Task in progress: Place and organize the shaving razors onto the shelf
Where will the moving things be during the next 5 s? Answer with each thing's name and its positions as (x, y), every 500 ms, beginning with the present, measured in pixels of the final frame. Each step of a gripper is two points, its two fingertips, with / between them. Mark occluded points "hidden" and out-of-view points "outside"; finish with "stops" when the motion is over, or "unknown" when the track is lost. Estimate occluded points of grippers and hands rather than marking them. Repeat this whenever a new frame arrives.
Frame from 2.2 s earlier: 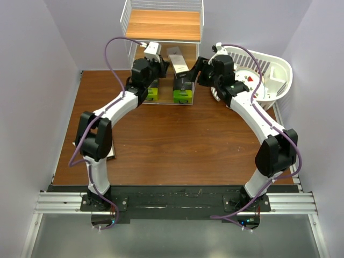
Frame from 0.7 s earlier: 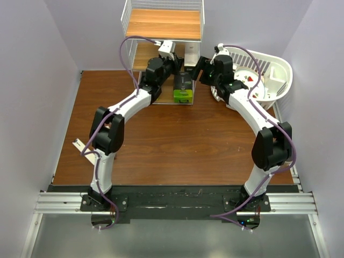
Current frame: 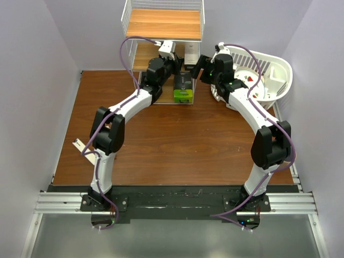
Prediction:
white razor box: hidden (106, 143) (106, 143) (106, 143) (106, 143) (112, 139) (127, 131) (128, 131) (128, 131) (128, 131) (129, 125)
robot's left gripper: (181, 58)/(183, 58) (170, 62)/(177, 63) (116, 97)/(129, 98) (100, 133)/(114, 130) (100, 146)/(111, 142) (109, 136)/(116, 134) (116, 124)/(127, 122) (121, 132)/(135, 129) (124, 137)/(137, 134) (123, 142)/(136, 139) (125, 140)/(135, 139)
robot's right gripper: (192, 71)/(205, 75) (191, 77)/(205, 81) (196, 96)/(212, 97) (193, 102)/(208, 103) (191, 103)/(206, 103) (190, 102)/(205, 102) (190, 102)/(205, 103) (190, 104)/(205, 104) (190, 105)/(205, 106) (188, 107)/(203, 108) (186, 108)/(201, 108)

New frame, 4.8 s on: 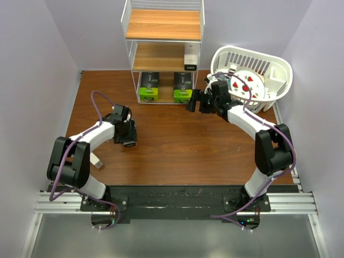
white razor box: (128, 131) (131, 111) (152, 75) (161, 60) (165, 57) (170, 56) stops
robot's left gripper: (124, 142)/(135, 140) (124, 123)/(135, 124) (145, 84)/(155, 87) (155, 72)/(165, 75) (158, 63)/(168, 66) (159, 62)/(172, 64) (158, 61)/(172, 66) (156, 59)/(169, 67) (158, 62)/(173, 70) (159, 62)/(170, 66) (160, 63)/(171, 65)

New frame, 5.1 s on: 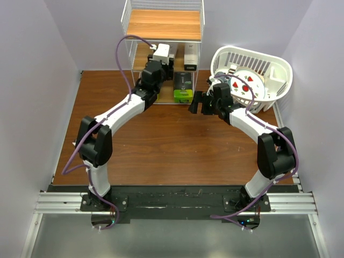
white razor box: (88, 154) (88, 154) (88, 154) (88, 154) (88, 154) (89, 153) (93, 152) (113, 133) (120, 130) (123, 130) (135, 132)
robot's left gripper: (160, 63)/(171, 65) (158, 63)/(169, 63) (159, 63)/(170, 63) (150, 71)/(169, 74) (72, 124)/(91, 117) (68, 150)/(86, 143) (86, 151)/(98, 147) (112, 127)/(123, 125) (110, 120)/(124, 117) (109, 127)/(109, 127) (132, 133)/(132, 133)
robot's right gripper: (189, 109)/(205, 109) (190, 108)/(206, 109) (191, 108)/(206, 109) (192, 108)/(207, 108) (194, 107)/(209, 108) (194, 107)/(210, 107) (196, 106)/(212, 103) (201, 111)/(216, 105) (188, 116)/(202, 108) (175, 122)/(188, 113) (180, 128)/(193, 119)

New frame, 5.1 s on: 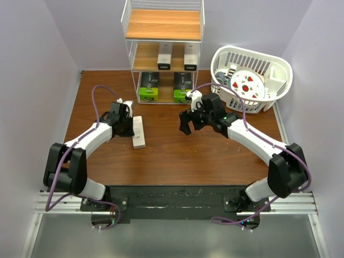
white razor box: (138, 132) (139, 132) (139, 132) (138, 130) (136, 128) (137, 128) (137, 117) (138, 88) (139, 65) (139, 58) (141, 57)
robot's left gripper: (132, 134)/(133, 134) (131, 141)/(143, 140) (133, 146)/(146, 146) (127, 146)/(138, 145) (126, 144)/(138, 143) (128, 143)/(138, 143) (127, 136)/(138, 137) (131, 101)/(142, 102) (132, 83)/(143, 83) (132, 75)/(143, 74) (131, 71)/(144, 70)
robot's right gripper: (180, 129)/(194, 119) (180, 130)/(193, 121) (180, 130)/(193, 121) (180, 131)/(193, 122) (180, 131)/(193, 122) (181, 131)/(194, 122) (182, 131)/(196, 123) (182, 132)/(195, 124) (183, 132)/(197, 124) stops

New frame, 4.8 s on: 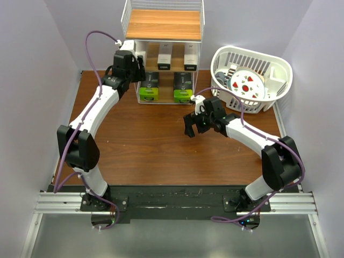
white razor box: (140, 56) (141, 58) (142, 58) (142, 58) (142, 57) (141, 56) (141, 56) (141, 56) (134, 86) (143, 111) (152, 137)
robot's left gripper: (132, 73)/(144, 73) (130, 70)/(144, 69) (128, 75)/(128, 75) (134, 69)/(134, 69) (146, 72)/(146, 72) (145, 69)/(147, 71) (135, 63)/(150, 66) (137, 66)/(148, 67) (125, 94)/(135, 101) (145, 143)/(143, 153) (138, 121)/(141, 136)
robot's right gripper: (185, 132)/(199, 125) (186, 132)/(200, 125) (187, 131)/(201, 124) (187, 131)/(201, 124) (189, 130)/(203, 123) (190, 130)/(204, 123) (190, 131)/(204, 125) (190, 131)/(204, 124) (190, 131)/(205, 124) (191, 134)/(204, 124) (182, 149)/(186, 135)

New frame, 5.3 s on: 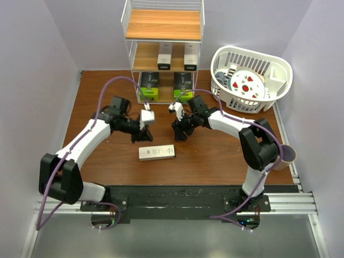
white razor box: (157, 153) (158, 152) (158, 150) (157, 150) (157, 150) (157, 150) (157, 149) (153, 143) (148, 136) (147, 136) (148, 132)
robot's left gripper: (153, 139)/(153, 139) (151, 160)/(151, 160) (147, 143)/(147, 143) (137, 126)/(150, 133) (148, 121)/(161, 121) (146, 149)/(160, 152) (152, 160)/(167, 164) (144, 152)/(160, 155) (136, 145)/(152, 148) (140, 147)/(152, 149) (140, 143)/(150, 145)
robot's right gripper: (175, 139)/(179, 131) (174, 140)/(179, 133) (168, 147)/(174, 139) (178, 143)/(187, 133) (191, 143)/(202, 134) stops

